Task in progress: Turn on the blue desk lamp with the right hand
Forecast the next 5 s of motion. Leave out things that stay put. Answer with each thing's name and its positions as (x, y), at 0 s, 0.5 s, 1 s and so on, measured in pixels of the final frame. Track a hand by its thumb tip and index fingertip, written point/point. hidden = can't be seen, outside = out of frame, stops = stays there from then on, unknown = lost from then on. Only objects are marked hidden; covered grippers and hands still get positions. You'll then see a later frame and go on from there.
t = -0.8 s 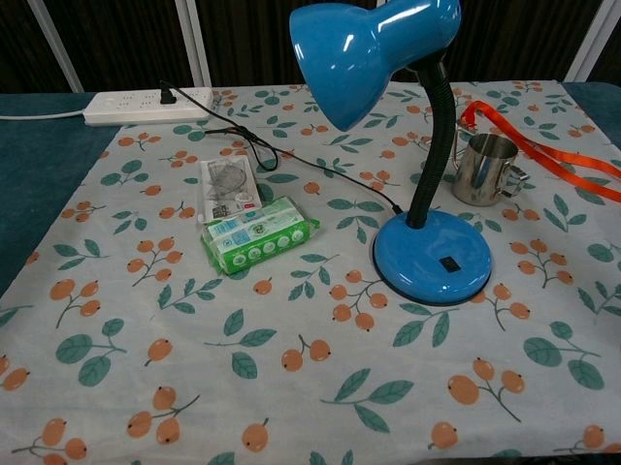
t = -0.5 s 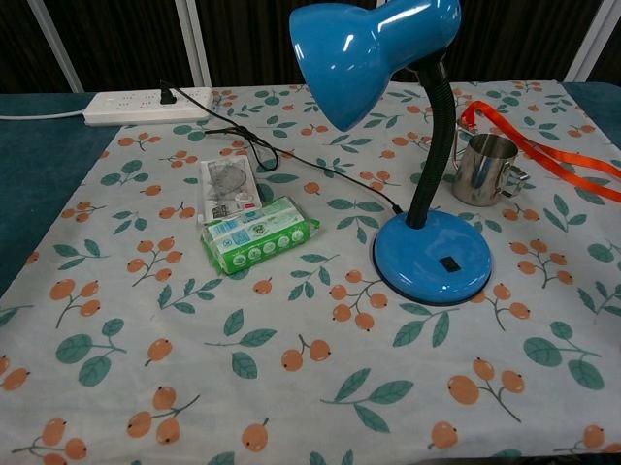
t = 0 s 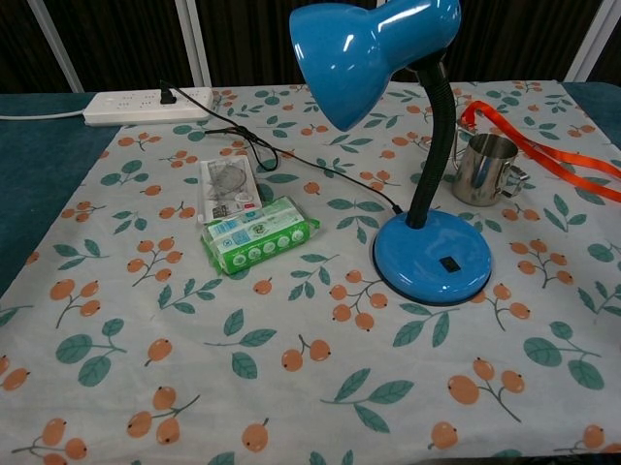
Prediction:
right robot hand: outside outside outside (619, 228)/(600, 158) (561, 266)/(517, 210) (517, 280)/(469, 242) (504, 284)/(456, 256) (498, 286)/(452, 262) (494, 287)/(449, 267) (495, 289)/(450, 268) (499, 291)/(450, 268)

